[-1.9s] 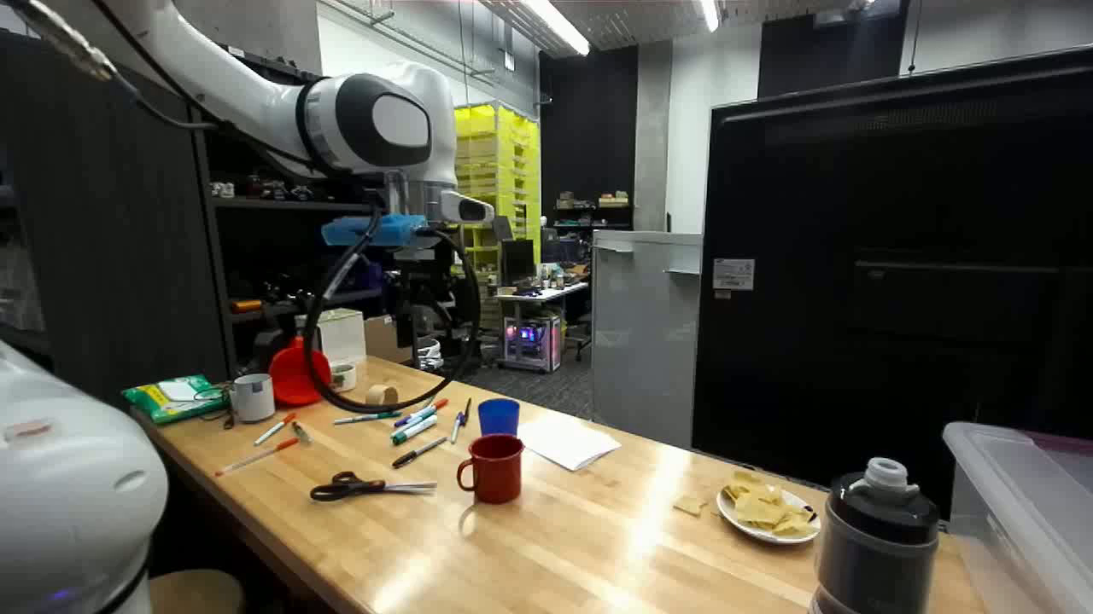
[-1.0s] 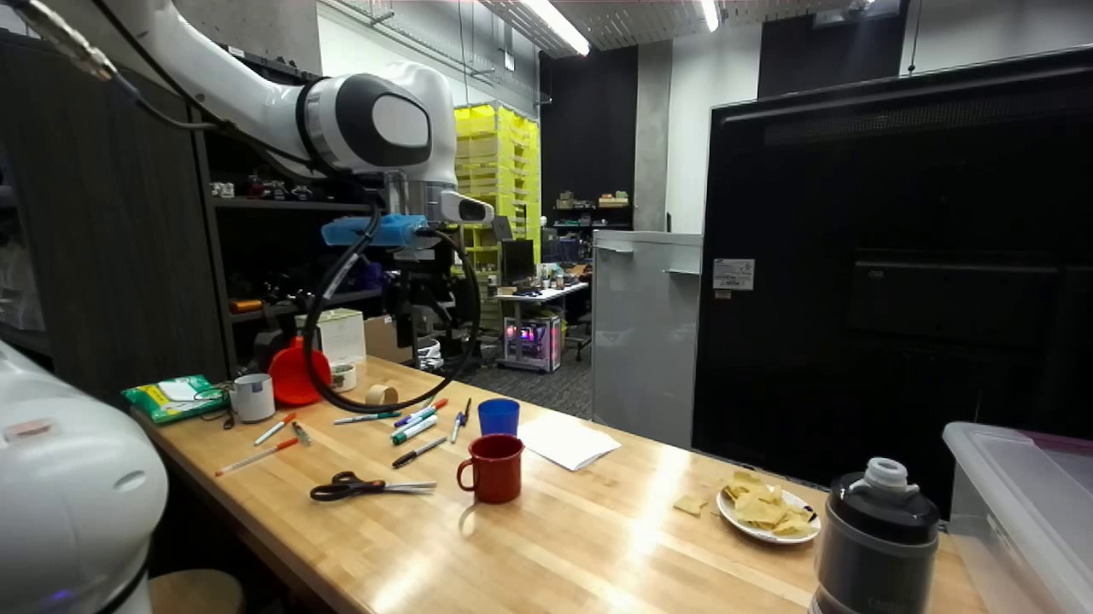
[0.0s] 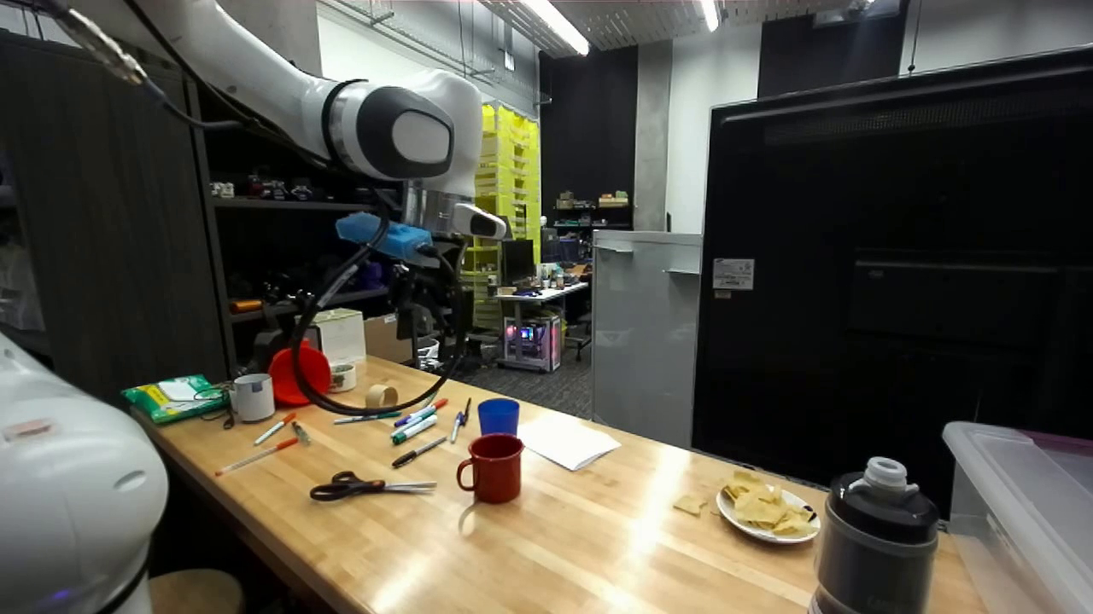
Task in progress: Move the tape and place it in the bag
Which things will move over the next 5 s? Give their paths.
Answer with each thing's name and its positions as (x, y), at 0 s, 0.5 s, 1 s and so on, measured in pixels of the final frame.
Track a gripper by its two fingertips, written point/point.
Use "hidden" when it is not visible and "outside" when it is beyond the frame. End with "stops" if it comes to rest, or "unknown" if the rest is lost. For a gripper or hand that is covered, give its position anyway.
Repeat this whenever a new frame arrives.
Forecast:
gripper: (445, 366)/(407, 346) (430, 339)/(396, 321) (381, 294)/(347, 286) (387, 269)/(354, 269) (420, 282)/(389, 286) (421, 282)/(390, 286) (421, 282)/(390, 287) (393, 301)/(359, 307) (361, 346)/(323, 357) (372, 377)/(340, 382) (365, 358)/(337, 360)

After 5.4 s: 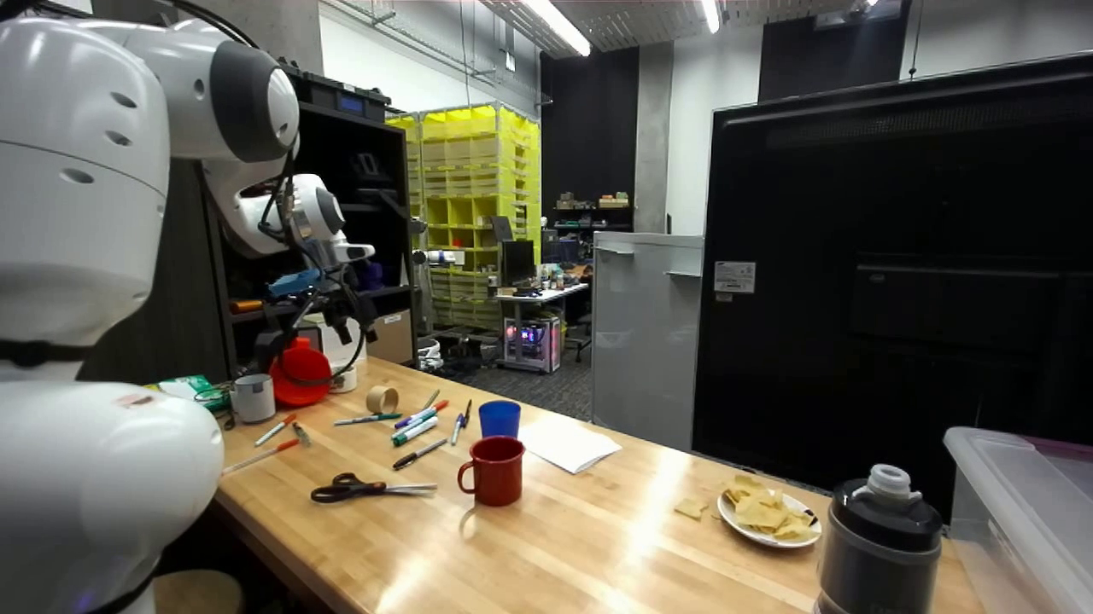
gripper: (373, 344)/(350, 345) (377, 357)/(367, 353) (376, 363)/(378, 355) (397, 374)/(402, 366) (384, 390)/(388, 380) (384, 397)/(385, 389) (384, 378)/(383, 377) (381, 377)/(381, 376) (385, 368)/(385, 368) (397, 356)/(397, 356) (394, 365)/(394, 365)

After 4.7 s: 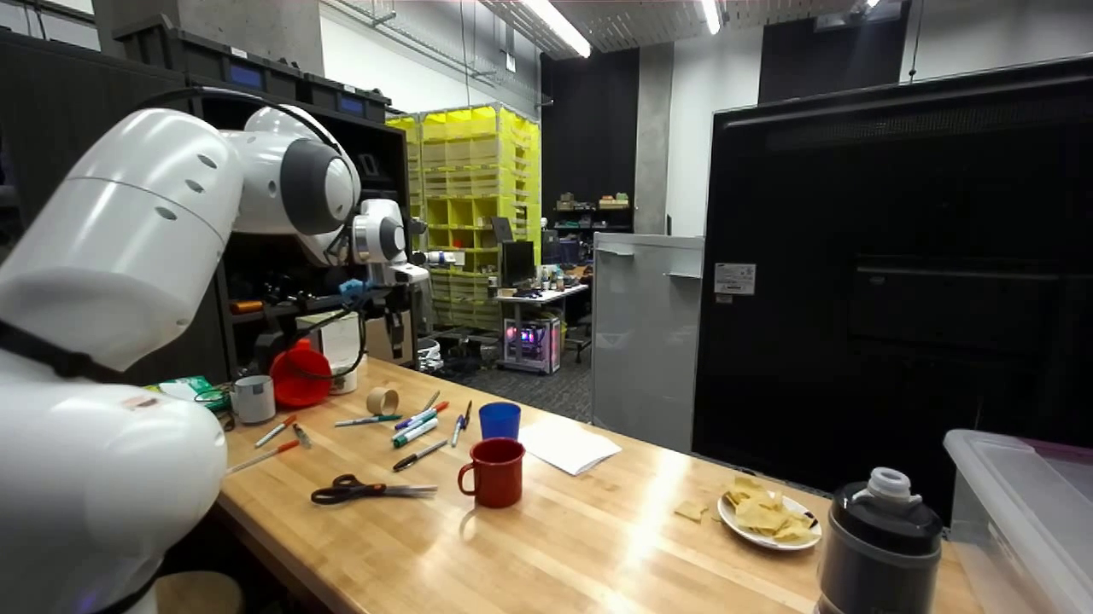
gripper: (398, 358)/(398, 357) (391, 370)/(391, 370) (381, 390)/(381, 390) (376, 405)/(376, 405) (380, 404)/(380, 404) (383, 402)/(383, 402) (387, 401)/(387, 401) (382, 399)/(382, 399) (369, 407)/(369, 407) (367, 398)/(361, 395) (370, 374)/(356, 369)

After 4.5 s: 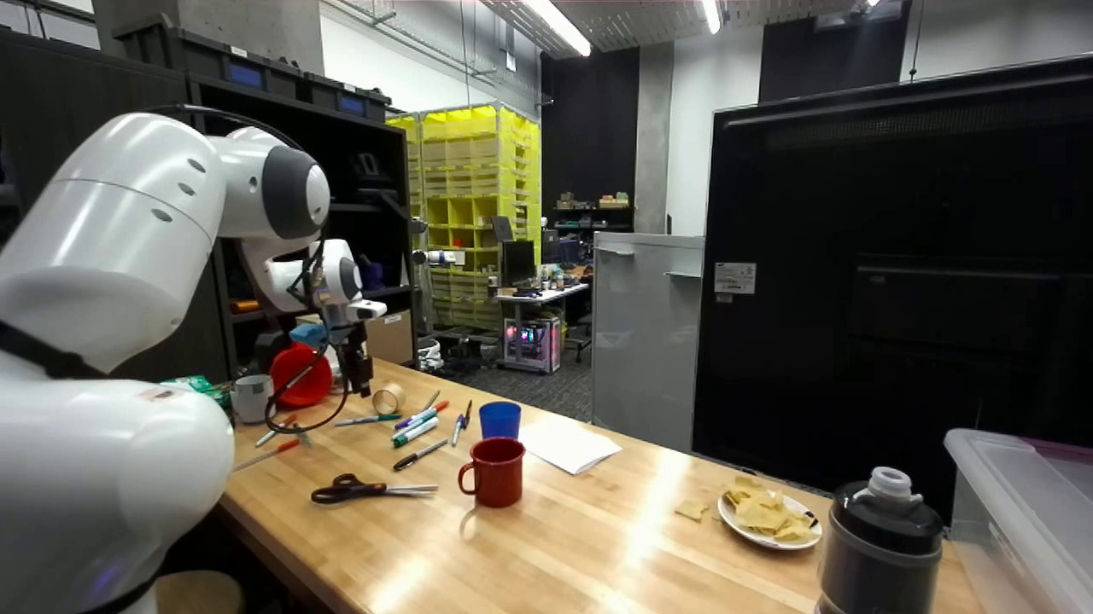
beige roll of tape: (389, 399) (401, 400) stops
gripper: (367, 396)/(360, 393) (371, 373)/(357, 368) (399, 371)/(395, 368) (406, 378)/(413, 371) (408, 386)/(421, 375) (412, 381)/(422, 368) (406, 378)/(412, 367) (418, 389)/(425, 378) (422, 398)/(433, 389) (413, 412)/(427, 401) (406, 413)/(421, 403)

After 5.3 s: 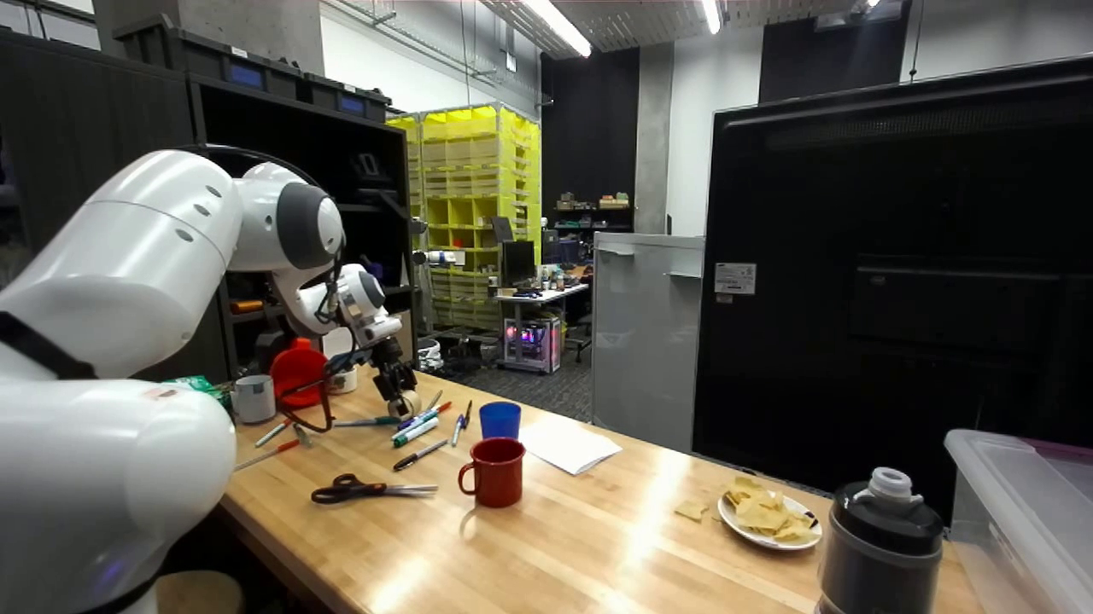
beige roll of tape: (405, 404) (406, 406) (389, 384) (353, 379) (343, 384) (334, 381) (327, 383) (320, 382) (313, 381) (308, 380) (302, 379)
gripper: (406, 413)/(417, 406) (411, 411)/(418, 406) (397, 386)/(399, 381) (361, 383)/(360, 376) (350, 392)/(348, 384) (336, 392)/(336, 383) (326, 396)/(327, 385) (329, 393)/(331, 382) (316, 393)/(317, 382) (306, 393)/(307, 382) (307, 391)/(308, 380)

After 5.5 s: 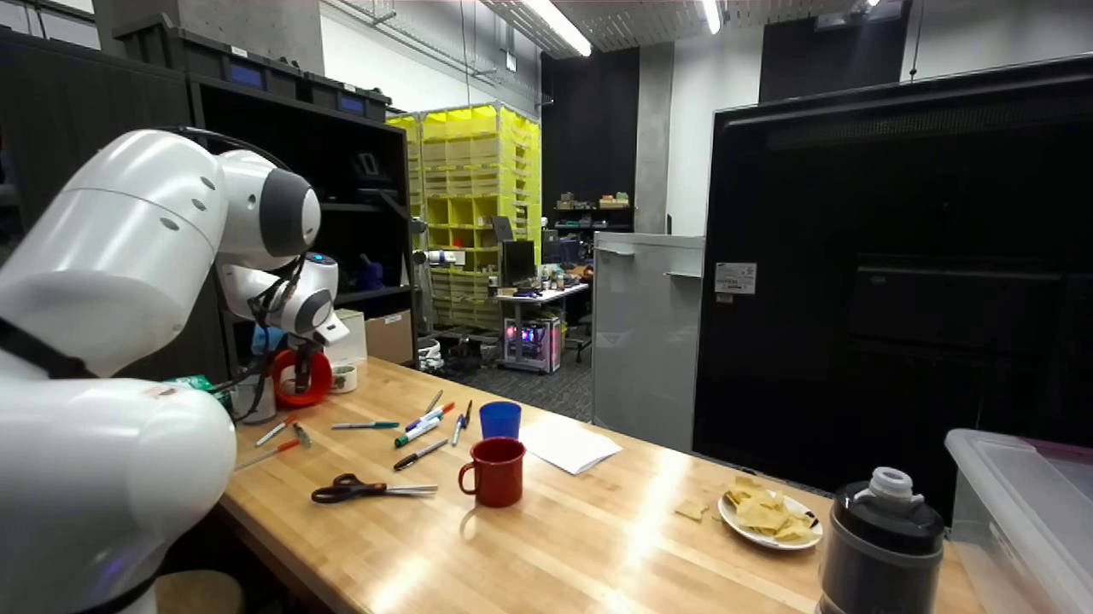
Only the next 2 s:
gripper: (301, 392)/(301, 381) (302, 388)/(302, 372) (308, 387)/(307, 364) (315, 388)/(315, 365) (327, 370)/(328, 347)

